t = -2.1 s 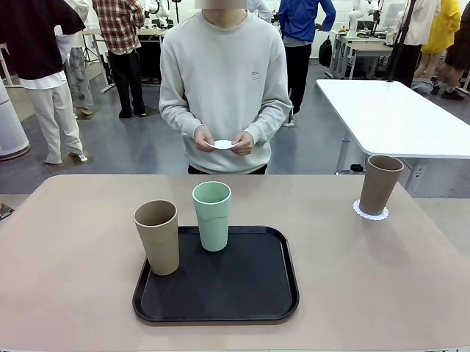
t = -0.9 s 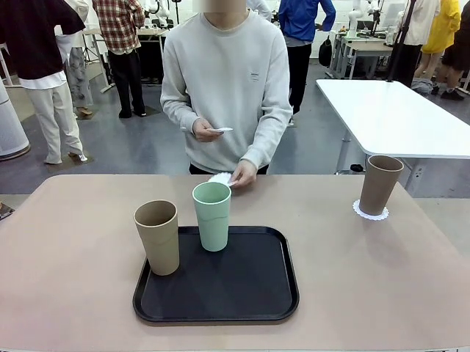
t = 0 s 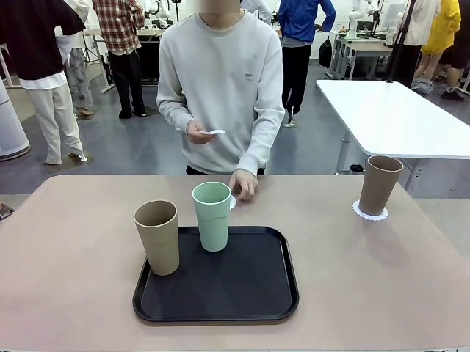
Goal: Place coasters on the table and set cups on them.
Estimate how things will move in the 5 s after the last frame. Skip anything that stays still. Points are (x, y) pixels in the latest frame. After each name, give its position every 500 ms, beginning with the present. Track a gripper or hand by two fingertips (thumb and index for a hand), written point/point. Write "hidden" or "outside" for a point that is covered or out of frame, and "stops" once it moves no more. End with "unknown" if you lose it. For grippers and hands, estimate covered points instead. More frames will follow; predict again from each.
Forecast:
white paper coaster: (212, 132) (209, 143) (201, 144) (204, 145) (210, 145) (219, 144) (223, 144) stops
hand on the left: (205, 131)/(213, 136) (202, 142)/(208, 147) (195, 143)/(200, 148) (198, 144)/(202, 149) (204, 144)/(208, 149) (214, 143)/(217, 148) (218, 142)/(221, 147) (220, 141)/(224, 147) (218, 141)/(222, 147) stops
hand on the right: (231, 191)/(238, 199) (219, 137)/(209, 150) (205, 143)/(198, 150) (207, 143)/(201, 151) (213, 143)/(209, 150) (222, 143)/(218, 149) (226, 142)/(221, 149) stops
robot's left gripper: outside outside outside outside outside outside outside outside (3, 125)/outside (37, 161)/(28, 147) (60, 207)/(55, 183)

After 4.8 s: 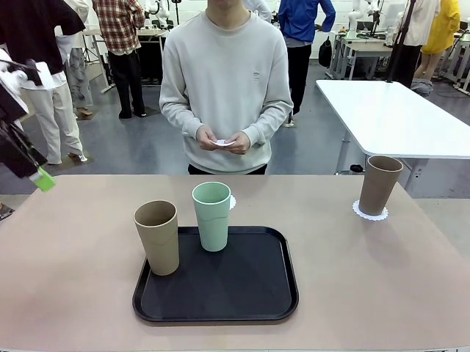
white paper coaster: (222, 143) (223, 142) (223, 141) (227, 141) (232, 141) (240, 142) (239, 139) (232, 137) stops
hand on the left: (216, 141)/(220, 147) (218, 141)/(221, 146) (217, 140)/(220, 146) (220, 140)/(223, 146) (225, 140)/(227, 146) (232, 142)/(232, 147) (229, 139)/(231, 145) (222, 138)/(224, 144) stops
hand on the right: (226, 141)/(221, 148) (225, 137)/(220, 148) (225, 131)/(218, 147) (226, 131)/(218, 148) (224, 134)/(216, 150) (229, 135)/(220, 149) (227, 134)/(218, 148) (222, 134)/(213, 148) stops
robot's left gripper: (52, 189)/(46, 168) (61, 206)/(56, 182) (62, 205)/(60, 181) (85, 211)/(93, 186) (86, 220)/(101, 196) (107, 235)/(120, 212) (109, 230)/(120, 207) (110, 231)/(121, 208) (123, 233)/(135, 209) (125, 238)/(139, 216) (130, 243)/(146, 220)

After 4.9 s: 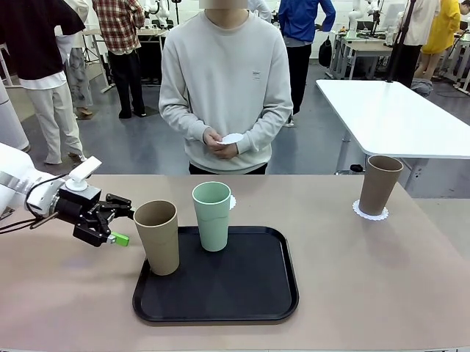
tan plastic cup: (158, 236) (158, 236) (158, 236) (158, 236) (158, 236) (154, 223) (149, 206) (144, 186) (142, 162) (140, 138) (175, 131)
robot's left gripper: (129, 241)/(144, 219) (133, 244)/(150, 220) (139, 246)/(157, 222) (145, 250)/(164, 226) (154, 254)/(174, 230) (173, 248)/(176, 243) (158, 246)/(175, 225) (144, 192)/(159, 173) (139, 174)/(153, 156) (149, 150)/(160, 137) (185, 132)/(193, 123)

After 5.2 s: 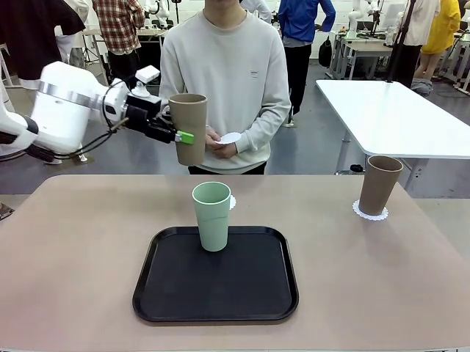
tan plastic cup: (189, 128) (206, 147) (213, 151) (214, 151) (214, 153) (214, 155) (218, 162) (222, 169) (222, 172) (221, 174) (221, 177)
robot's left gripper: (197, 142)/(204, 131) (213, 160)/(220, 147) (221, 162)/(226, 150) (221, 162)/(225, 150) (221, 162)/(225, 150) (223, 166)/(228, 154) (230, 174)/(235, 161) (228, 181)/(233, 167) (226, 183)/(232, 169) (225, 186)/(231, 172) (226, 189)/(232, 176)

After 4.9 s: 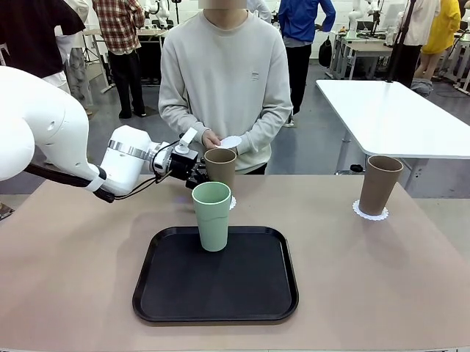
robot's left gripper: (225, 189)/(231, 175) (226, 190)/(232, 176) (224, 192)/(231, 176) (222, 193)/(230, 178) (219, 196)/(228, 181) (215, 197)/(222, 183) (199, 193)/(207, 178) (165, 173)/(172, 159) (126, 171)/(122, 158) (123, 174)/(118, 161) (122, 173)/(117, 161)

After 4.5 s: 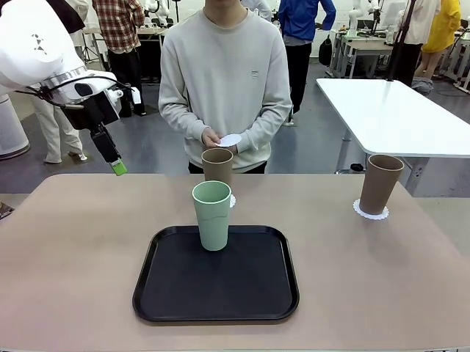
white paper coaster: (229, 140) (229, 140) (229, 140) (228, 139) (228, 139) (228, 140) (227, 140) (223, 141) (196, 149) (104, 185) (76, 212)
hand on the left: (220, 142)/(222, 147) (219, 141)/(222, 147) (219, 141)/(221, 147) (219, 141)/(221, 147) (219, 141)/(221, 147) (219, 142)/(221, 147) (218, 142)/(219, 147) (215, 141)/(217, 147) (190, 147)/(191, 152) (100, 180)/(89, 180) (74, 204)/(62, 198)
hand on the right: (222, 140)/(214, 152) (222, 140)/(213, 152) (222, 140)/(213, 151) (222, 139)/(213, 151) (221, 139)/(213, 151) (221, 139)/(213, 151) (220, 140)/(212, 151) (218, 140)/(210, 151) (214, 141)/(208, 150) (207, 141)/(204, 148) (208, 142)/(205, 149)
robot's left gripper: (123, 174)/(118, 161) (122, 173)/(117, 161) (122, 173)/(117, 161) (83, 184)/(61, 173) (67, 204)/(40, 192) (33, 187)/(27, 188) outside outside outside stops

